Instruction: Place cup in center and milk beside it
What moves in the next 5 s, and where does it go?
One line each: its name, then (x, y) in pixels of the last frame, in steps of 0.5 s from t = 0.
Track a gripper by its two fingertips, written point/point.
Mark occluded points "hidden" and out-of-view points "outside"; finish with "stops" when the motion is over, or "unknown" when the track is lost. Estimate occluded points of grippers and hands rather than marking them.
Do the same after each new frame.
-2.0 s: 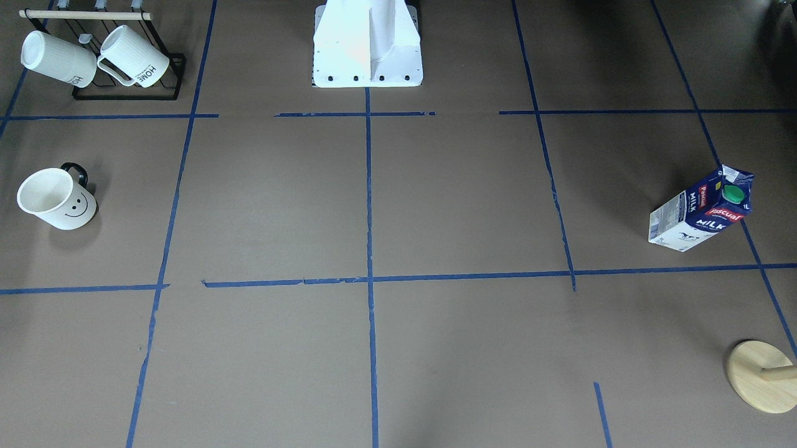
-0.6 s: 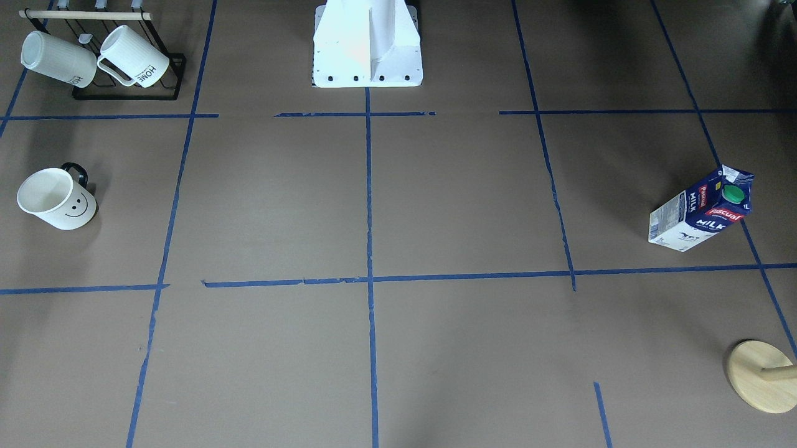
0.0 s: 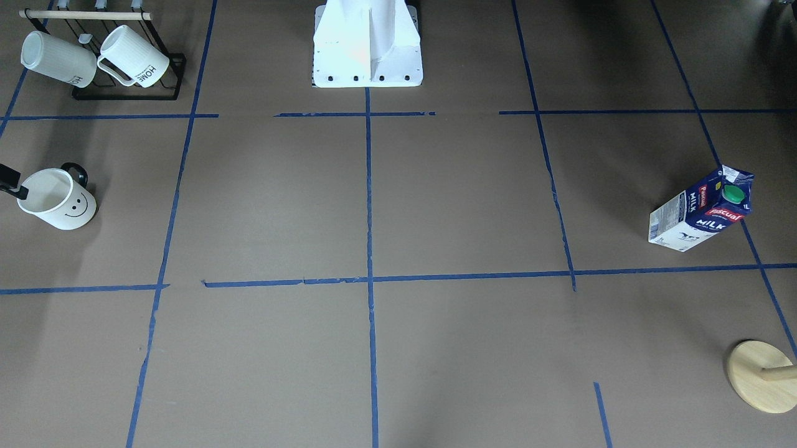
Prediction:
white cup with black handle: (57, 198) (57, 198) (124, 202) (201, 206) (278, 213) (353, 221) (363, 225) stops
robot's left gripper: outside outside outside outside outside outside outside outside/(779, 185) (783, 211)/(730, 199) (755, 213)/(705, 200) (747, 209)/(700, 197)
robot's right gripper: (26, 195)/outside (39, 198)/(4, 200) (38, 202)/(35, 202) (147, 211)/(143, 211) (285, 210)/(282, 210) (337, 219)/(333, 219) (353, 222)/(342, 222) (328, 229)/(283, 225) (218, 238)/(169, 240) (202, 242)/(153, 246) (202, 244)/(153, 247)

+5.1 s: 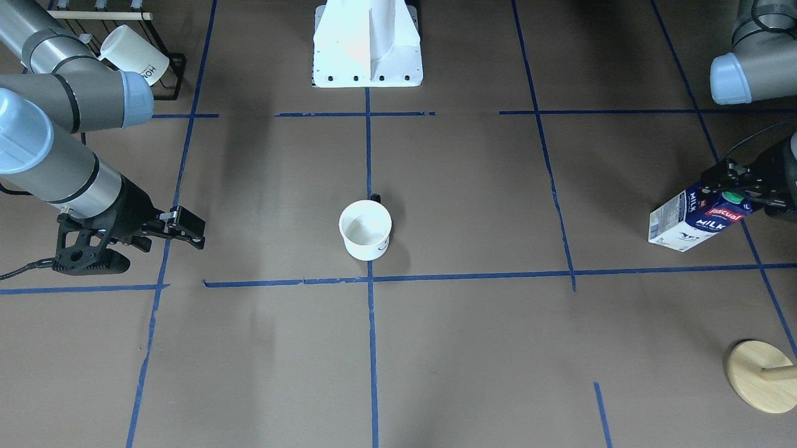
blue and white milk carton: (701, 210) (647, 217) (565, 221) (444, 220) (426, 223) (412, 227) stops
robot's left gripper: (744, 209)/(698, 197) (716, 207)/(691, 202) (579, 211)/(559, 210) (455, 212)/(434, 212) (428, 218)/(407, 218) (437, 216)/(392, 215) (535, 218)/(477, 213) (752, 235)/(693, 222) outside outside outside
robot's right gripper: (202, 244)/(153, 247) (201, 245)/(152, 248) (172, 252)/(122, 254) (147, 256)/(97, 258) (146, 256)/(95, 258) (140, 257)/(89, 259) (41, 267)/outside outside outside stops

